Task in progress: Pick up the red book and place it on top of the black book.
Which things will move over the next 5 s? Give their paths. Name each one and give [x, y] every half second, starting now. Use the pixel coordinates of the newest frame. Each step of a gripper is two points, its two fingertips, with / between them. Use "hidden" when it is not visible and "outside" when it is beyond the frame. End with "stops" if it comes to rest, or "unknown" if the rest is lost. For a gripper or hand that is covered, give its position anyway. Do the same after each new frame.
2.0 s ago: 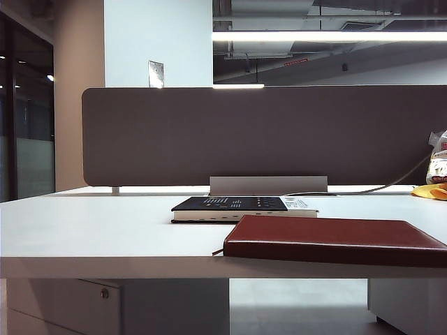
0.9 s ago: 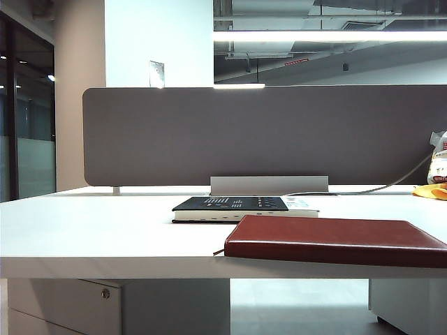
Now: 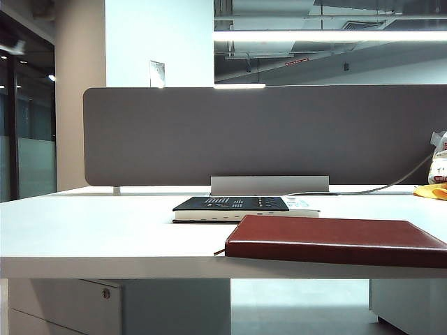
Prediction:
red book: [335, 240] [335, 240] [335, 240] [335, 240] [335, 240] [335, 240] [321, 234] [297, 205] [274, 148] [267, 111] [264, 112]
robot's left gripper: [19, 47]/[20, 46] [143, 86]/[144, 86] [164, 100]/[165, 100] [164, 100]/[165, 100] [164, 100]/[165, 100] [164, 100]/[165, 100] [161, 105]/[162, 105] [163, 103]/[163, 103] [183, 59]/[184, 59] [176, 41]/[177, 40] [166, 28]/[167, 28]
robot's right gripper: outside outside outside [374, 161]/[421, 230] [376, 171]/[434, 245] [414, 215]/outside [374, 225]/[425, 289] [348, 175]/[354, 186] [330, 122]/[333, 133] [304, 50]/[307, 60] [296, 92]/[298, 100]

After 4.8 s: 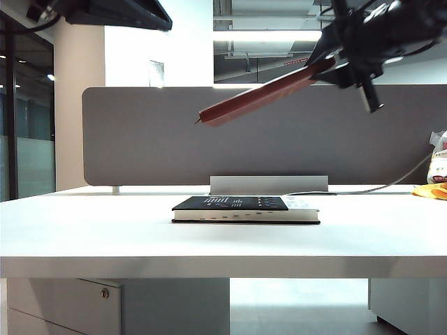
red book: [265, 92] [261, 150] [252, 174] [244, 180] [246, 184] [246, 184] [247, 185] [248, 187] [256, 188] [266, 196] [267, 197]
robot's left gripper: [170, 24]/[171, 24] [160, 39]/[161, 39] [127, 42]/[128, 42] [120, 49]/[121, 49] [119, 51]/[120, 51] [119, 52]/[120, 51] [117, 49]/[118, 49] [117, 49]/[118, 49] [117, 49]/[118, 48] [117, 48]/[118, 47] [121, 44]/[122, 44]
robot's right gripper: [304, 67]/[307, 75] [298, 133]/[301, 140] [292, 154]/[295, 161] [282, 165]/[285, 172] [280, 163]/[289, 186] [275, 147]/[289, 185] [275, 142]/[292, 186] [273, 155]/[293, 199] [277, 147]/[303, 186] [278, 155]/[310, 193] [305, 124]/[321, 143]

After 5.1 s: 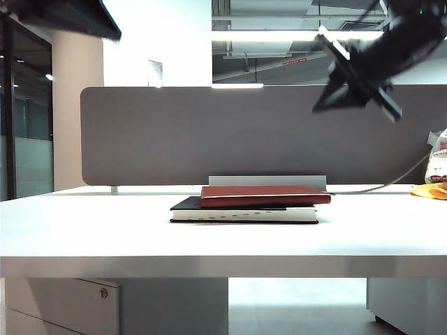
robot's left gripper: [119, 34]/[120, 34] outside outside outside outside [19, 124]/[20, 124] [25, 142]/[26, 142] [23, 151]/[24, 151] outside outside outside
robot's right gripper: [312, 110]/[314, 111] [343, 7]/[344, 8] outside outside outside outside outside outside outside outside outside

